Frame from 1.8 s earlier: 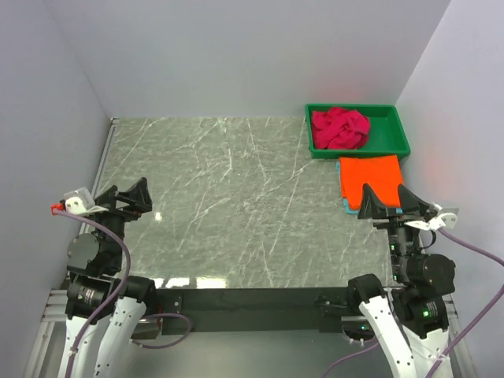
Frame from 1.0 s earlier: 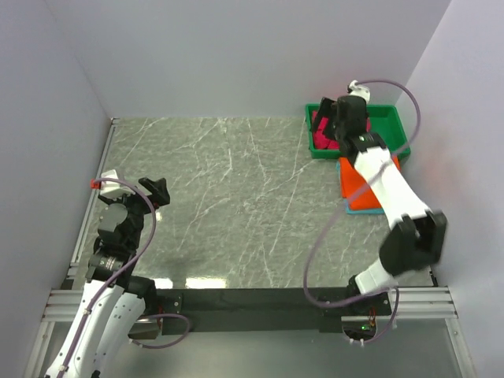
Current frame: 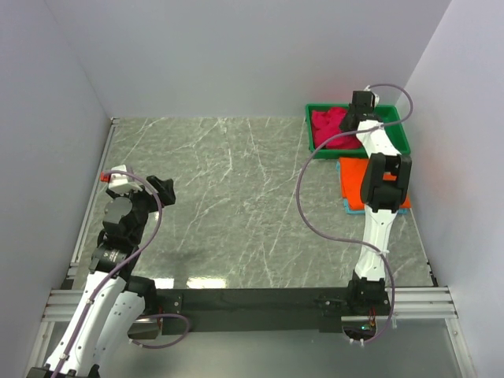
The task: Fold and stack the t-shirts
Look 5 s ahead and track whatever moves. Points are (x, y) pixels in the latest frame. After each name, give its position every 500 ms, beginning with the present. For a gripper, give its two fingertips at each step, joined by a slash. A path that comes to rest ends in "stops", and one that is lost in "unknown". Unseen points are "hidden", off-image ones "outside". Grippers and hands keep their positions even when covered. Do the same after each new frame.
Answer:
crimson t-shirt: (340, 128) (282, 128) (250, 174) (235, 217) (235, 217) (235, 217) (234, 214) (229, 208) (221, 205) (218, 203) (222, 160)
robot's left gripper: (145, 187)/(170, 180) (145, 187)/(170, 180) (158, 188)/(182, 186) (186, 208)/(208, 204) (218, 204)/(237, 201) (238, 203)/(253, 201) (241, 188)/(241, 188) (205, 138)/(205, 138) (194, 138)/(194, 138) (187, 136)/(187, 136) (151, 89)/(151, 89)
robot's right gripper: (344, 128)/(344, 128) (288, 81)/(288, 81) (264, 145)/(276, 147) (281, 191)/(299, 191) (276, 206)/(293, 206) (277, 209)/(293, 209) (266, 219)/(284, 220) (253, 217)/(271, 217) (240, 224)/(258, 223) (244, 215)/(249, 215) (269, 138)/(269, 138)

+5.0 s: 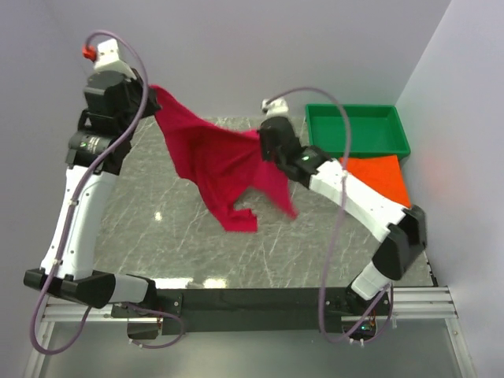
crimson t-shirt: (222, 158) (228, 194) (235, 210) (235, 210) (227, 195) (237, 197) (238, 197) (238, 197) (238, 197) (232, 175) (221, 136)
robot's left gripper: (153, 93)/(153, 93) (142, 156)/(142, 156) (148, 210)/(148, 210) (144, 210)/(144, 210) (133, 168)/(133, 168) (149, 205)/(149, 205) (147, 205)/(147, 205) (147, 205)/(147, 205) (147, 205)/(147, 205) (144, 193)/(144, 193) (92, 87)/(92, 87)
robot's right gripper: (267, 145)/(267, 145) (276, 182)/(279, 180) (280, 203)/(295, 203) (281, 198)/(285, 198) (309, 136)/(310, 136) (321, 214)/(334, 223) (298, 173)/(311, 180) (291, 165)/(301, 174) (291, 168)/(296, 173) (298, 154)/(298, 154) (335, 70)/(335, 70)

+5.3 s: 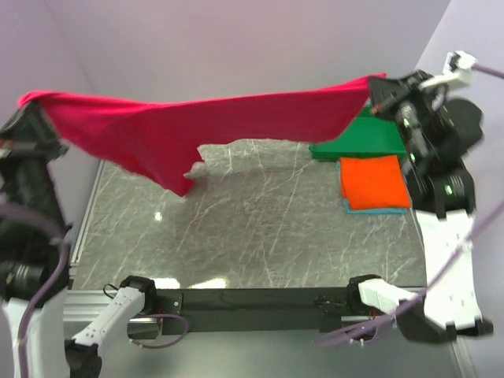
crimson t-shirt: (187, 126) (183, 185) (246, 234) (239, 217) (232, 200) (232, 207) (232, 210) (233, 212) (233, 214) stops
robot's left gripper: (29, 100)/(29, 100) outside (151, 134)/(151, 134) (154, 140)/(154, 140) (148, 116)/(148, 116) (155, 136)/(155, 136) (153, 145)/(153, 145) (155, 161)/(155, 161) (155, 174)/(155, 174) (158, 188)/(158, 188) (149, 204)/(157, 180)
robot's right gripper: (371, 75)/(371, 75) (381, 93)/(381, 93) (326, 147)/(326, 147) (315, 152)/(315, 152) (315, 129)/(315, 129) (314, 133)/(314, 133) (314, 135)/(314, 135) (314, 140)/(314, 140) (314, 151)/(314, 151) (313, 161)/(313, 161) (306, 171)/(317, 175)

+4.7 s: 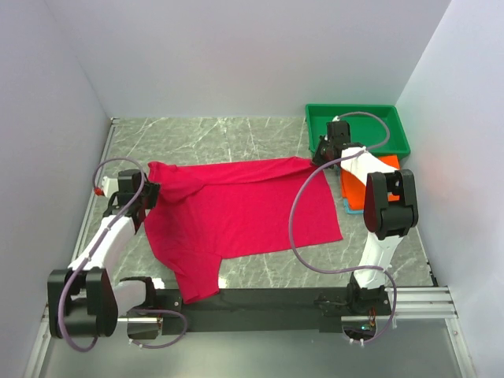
crimson t-shirt: (233, 217) (233, 217) (233, 217) (233, 220) (235, 226) stops
robot's left gripper: (156, 193)/(158, 184) (141, 207)/(154, 185) (136, 205)/(154, 186) (135, 205)/(154, 187) (141, 207)/(160, 191) (145, 210)/(161, 198) (151, 210)/(160, 204) (160, 202)/(160, 202) (161, 198)/(163, 195) (142, 214)/(162, 198) (152, 215)/(162, 208)
robot's right gripper: (311, 163)/(314, 164) (287, 179)/(300, 181) (228, 226)/(240, 220) (227, 257)/(237, 247) (229, 256)/(239, 247) (290, 183)/(302, 187) (317, 172)/(327, 179) (320, 183)/(328, 190) (320, 184)/(323, 186) (323, 182)/(323, 182) (323, 182)/(323, 182)

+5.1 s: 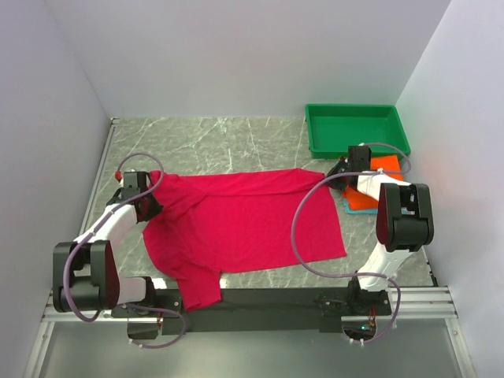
robot's left gripper: (156, 212)/(159, 211) (159, 199)/(159, 199) (158, 199)/(158, 199) (166, 219)/(166, 219) (168, 218)/(168, 218) (162, 237)/(169, 215) (140, 197)/(156, 179) (150, 187)/(153, 185) (146, 188)/(147, 188) (141, 190)/(141, 190) (123, 183)/(144, 167)
robot's right gripper: (323, 181)/(323, 181) (324, 172)/(324, 172) (325, 170)/(325, 170) (326, 171)/(326, 171) (326, 171)/(326, 171) (324, 181)/(331, 186) (323, 165)/(333, 171) (320, 167)/(329, 173) (314, 171)/(324, 177) (313, 175)/(323, 179) (310, 176)/(320, 180)

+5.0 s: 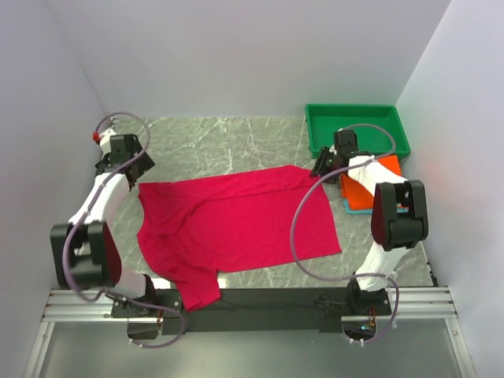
crimson t-shirt: (231, 228) (230, 228) (228, 228) (216, 231) stops
robot's left gripper: (125, 180)/(146, 164) (178, 186)/(201, 177) (169, 204)/(189, 193) (163, 192)/(187, 182) (257, 169)/(277, 178) (300, 188)/(308, 199) (301, 194)/(307, 203) (302, 193)/(304, 196) (304, 195)/(305, 197) (303, 194)/(303, 194) (298, 182)/(298, 182)
robot's right gripper: (309, 176)/(319, 180) (297, 199)/(308, 202) (286, 229)/(299, 230) (279, 214)/(289, 215) (314, 173)/(321, 180) (320, 175)/(327, 183) (319, 175)/(327, 183) (319, 175)/(326, 183) (318, 175)/(325, 183) (317, 174)/(324, 182) (313, 175)/(320, 182)

